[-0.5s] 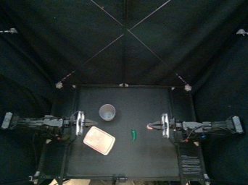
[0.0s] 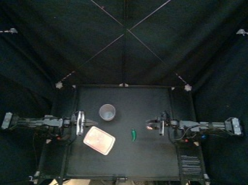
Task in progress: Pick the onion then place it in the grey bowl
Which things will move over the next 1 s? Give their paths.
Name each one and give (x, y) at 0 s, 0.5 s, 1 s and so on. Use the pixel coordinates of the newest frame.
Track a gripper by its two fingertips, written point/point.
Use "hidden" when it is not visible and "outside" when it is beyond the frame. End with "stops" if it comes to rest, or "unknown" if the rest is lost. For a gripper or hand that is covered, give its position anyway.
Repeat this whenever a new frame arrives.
right gripper: (146, 121)/(146, 126) (151, 122)/(150, 130) (153, 125)/(150, 131)

